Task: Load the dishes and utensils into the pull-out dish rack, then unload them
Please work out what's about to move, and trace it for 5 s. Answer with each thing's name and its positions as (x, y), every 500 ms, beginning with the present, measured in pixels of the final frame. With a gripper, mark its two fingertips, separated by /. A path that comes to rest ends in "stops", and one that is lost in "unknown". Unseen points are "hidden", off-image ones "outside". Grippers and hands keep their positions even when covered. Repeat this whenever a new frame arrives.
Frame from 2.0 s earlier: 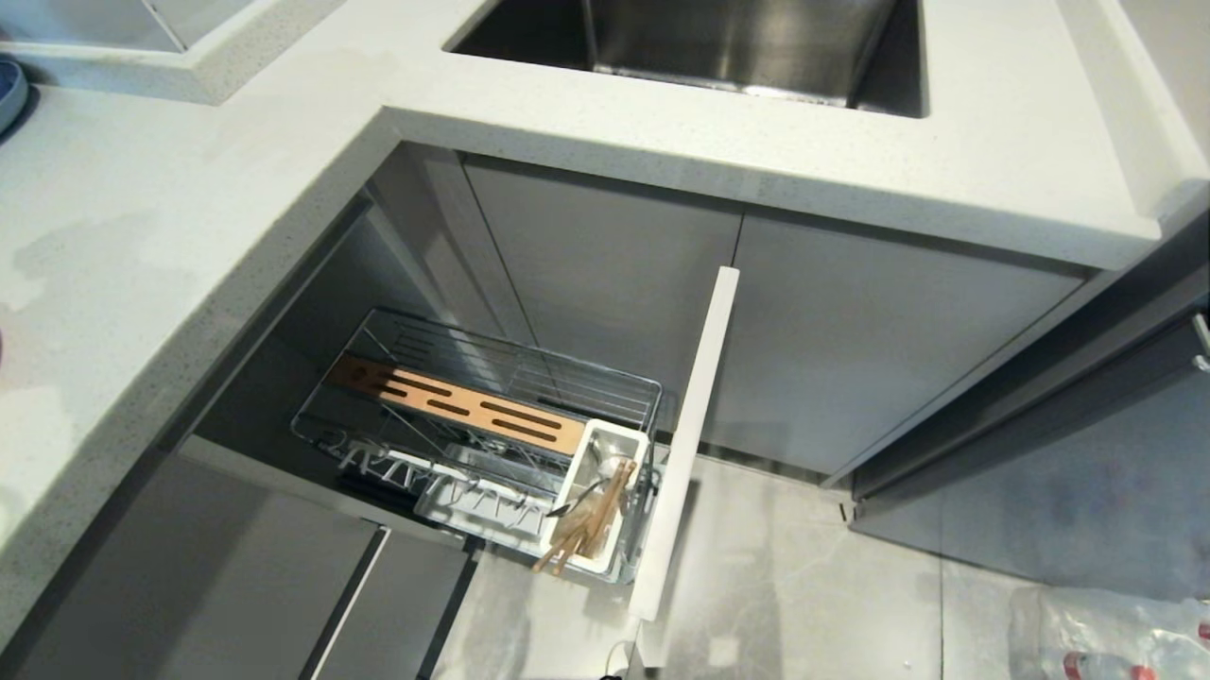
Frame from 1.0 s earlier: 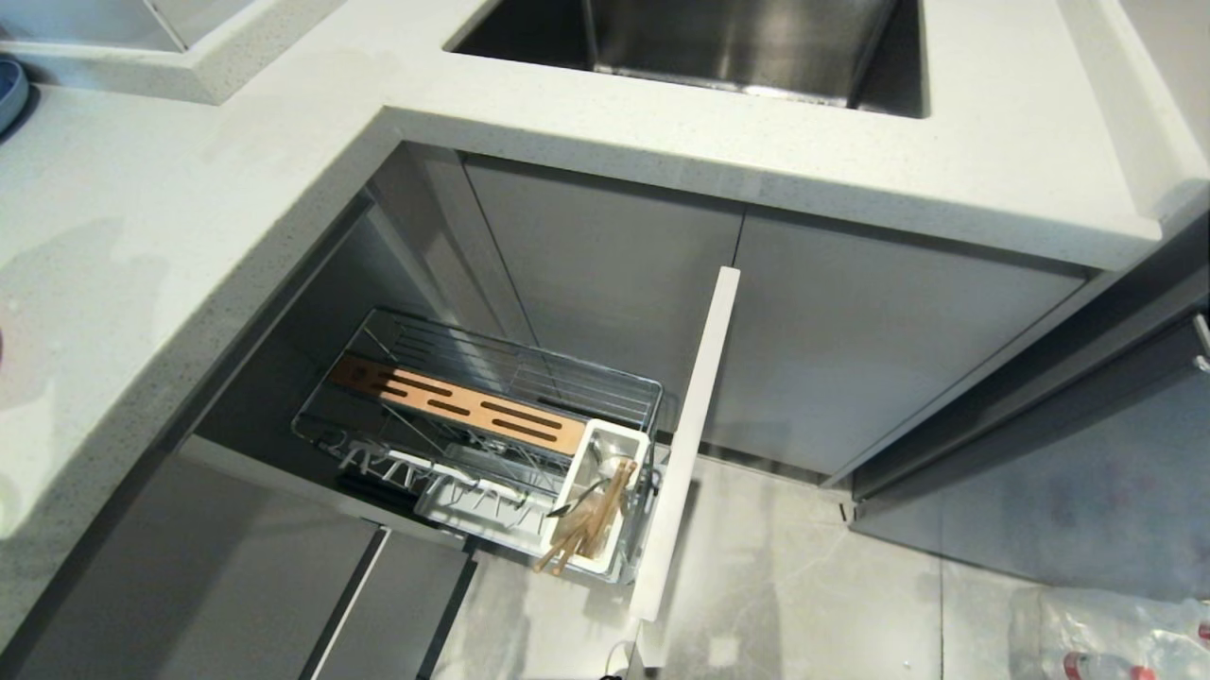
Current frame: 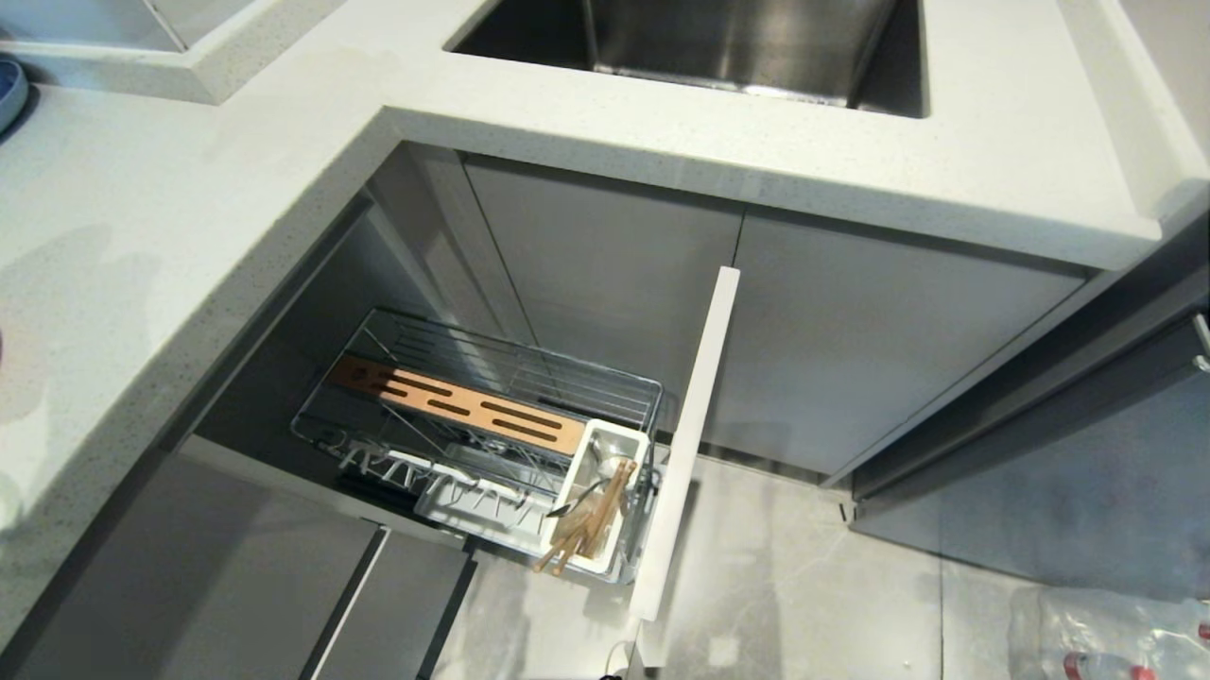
robot's left gripper: outside outside outside outside outside (40, 73)/(41, 70) (408, 373)/(410, 372) (495, 416)/(496, 415) (520, 466)/(524, 464) (506, 497)/(560, 456) (513, 533)/(585, 476)

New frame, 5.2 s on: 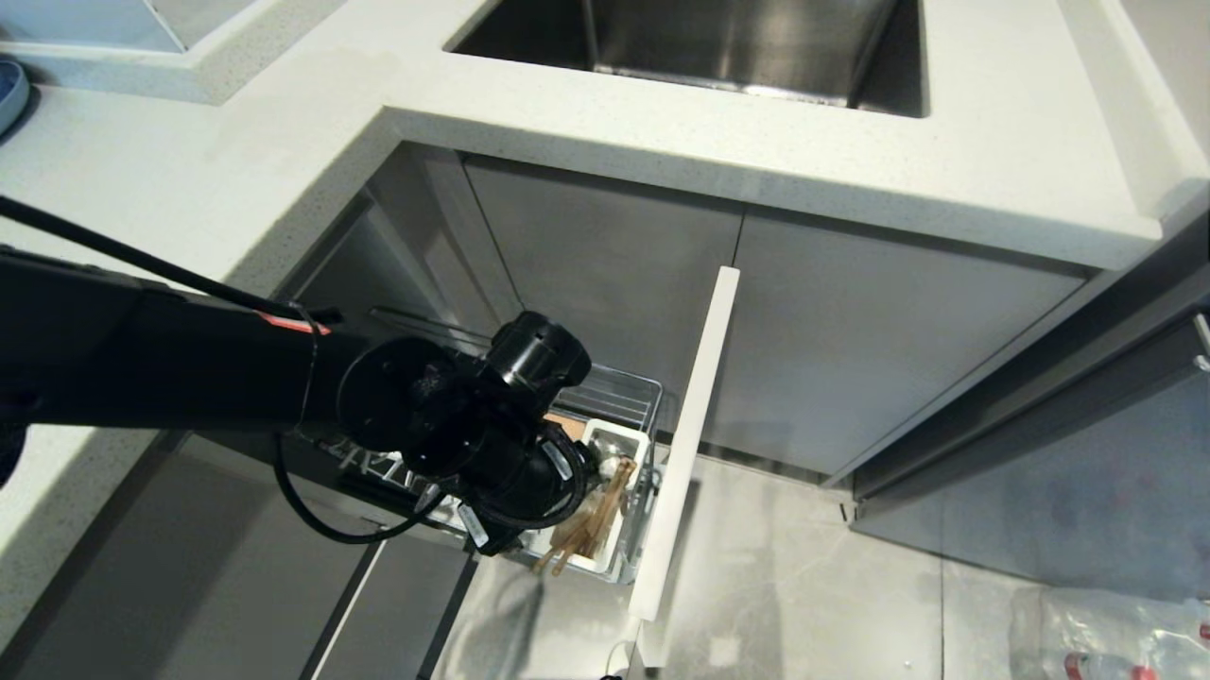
robot's left gripper: (522, 539)/(597, 480) (535, 539)/(609, 480) (537, 536)/(613, 478) (528, 531)/(605, 473) (548, 514)/(584, 486) (567, 501)/(568, 500) (547, 510)/(581, 484) (541, 526)/(603, 479) (541, 538)/(614, 483) (540, 542)/(617, 486) (557, 531)/(602, 499)

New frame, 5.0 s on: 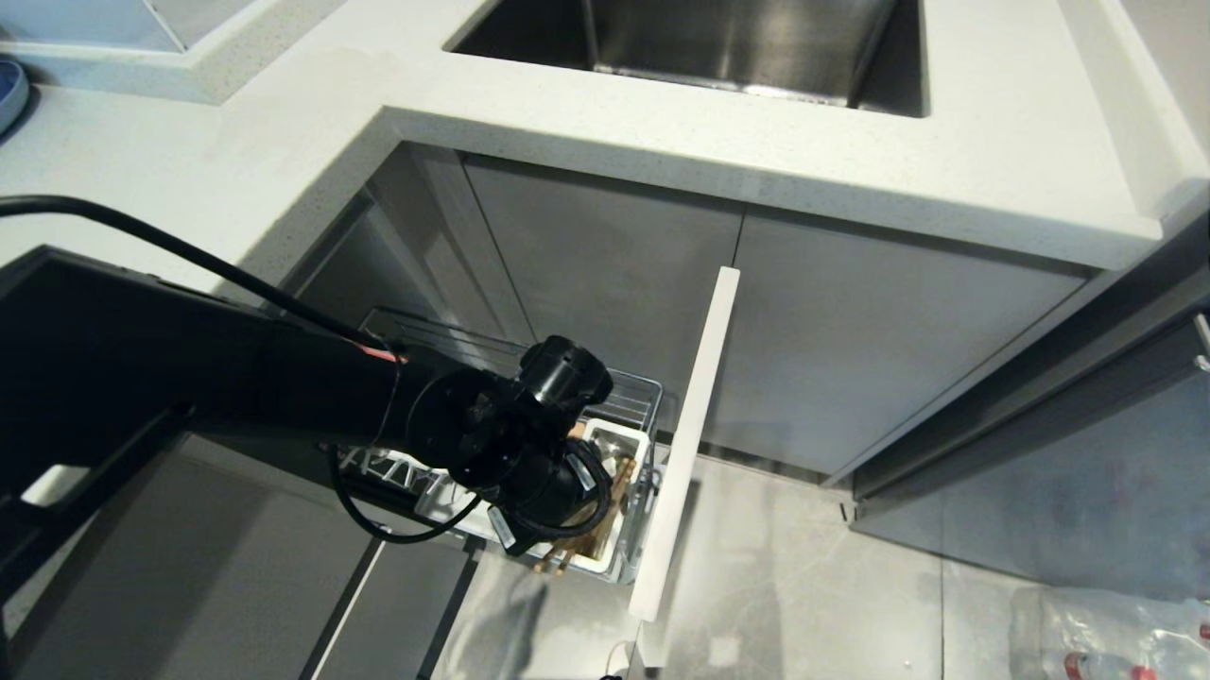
metal spoon: hidden hidden hidden hidden (569, 451) (548, 437) (472, 366) (254, 210) (38, 66) hidden hidden
robot's left gripper: (557, 531)/(602, 499) (571, 521)/(589, 508) (568, 496)/(580, 487) (566, 467)/(569, 465) (560, 456)/(563, 454) (540, 456)/(544, 454) (466, 394)/(470, 391) (151, 203)/(154, 196) outside stops

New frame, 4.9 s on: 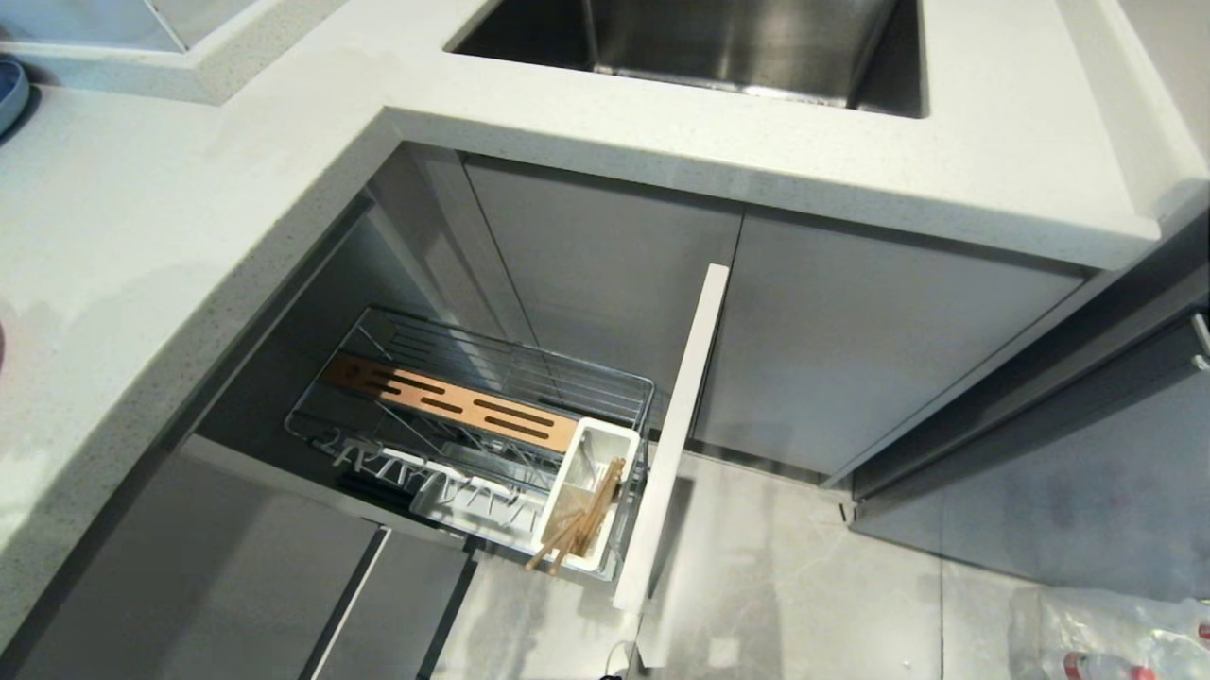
robot's left gripper: outside outside outside outside outside outside outside outside outside (123, 186)/(125, 184) (387, 418)/(389, 417)

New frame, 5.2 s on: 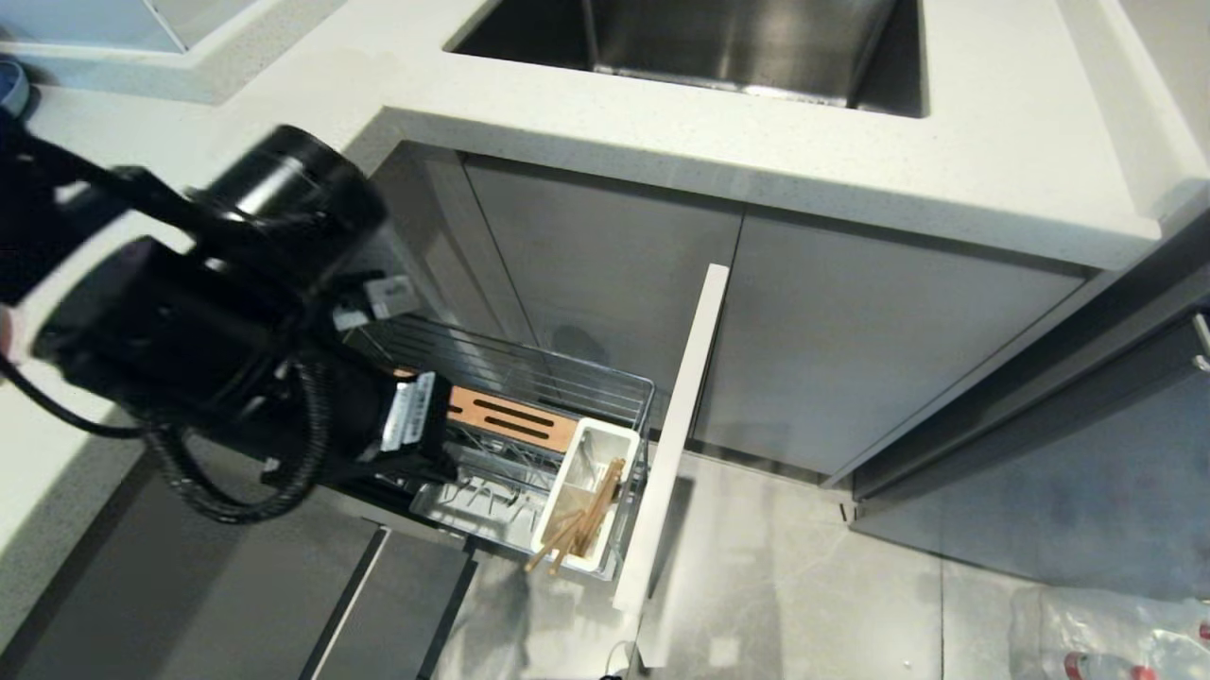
robot's left gripper: (445, 471)/(447, 471) (508, 556)/(510, 556) (518, 556)/(530, 554) (498, 566)/(566, 552) (501, 580)/(587, 561) (494, 586)/(585, 563) (497, 596)/(590, 566) (496, 601)/(591, 571) (502, 599)/(586, 572) (542, 586)/(550, 583) (544, 582)/(552, 579)

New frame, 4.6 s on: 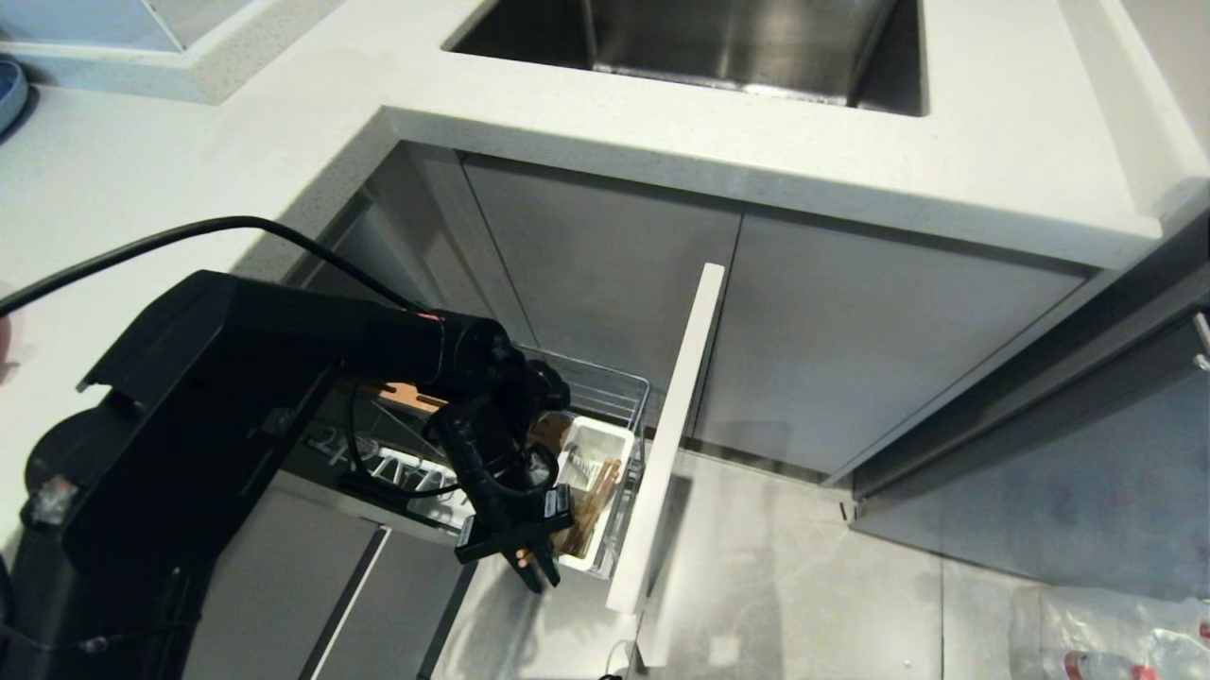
wooden chopstick: (560, 521) (558, 517) (556, 502) (538, 479) (522, 449) (471, 404) (303, 282) (135, 160) hidden hidden hidden
robot's left gripper: (541, 586)/(550, 583) (546, 577)/(555, 574) (559, 553)/(567, 549) (560, 515)/(569, 509) (555, 485)/(564, 478) (543, 464)/(552, 456) (477, 398)/(488, 389) (237, 205)/(246, 192) (72, 196)/(86, 186) (29, 254)/(42, 246) outside

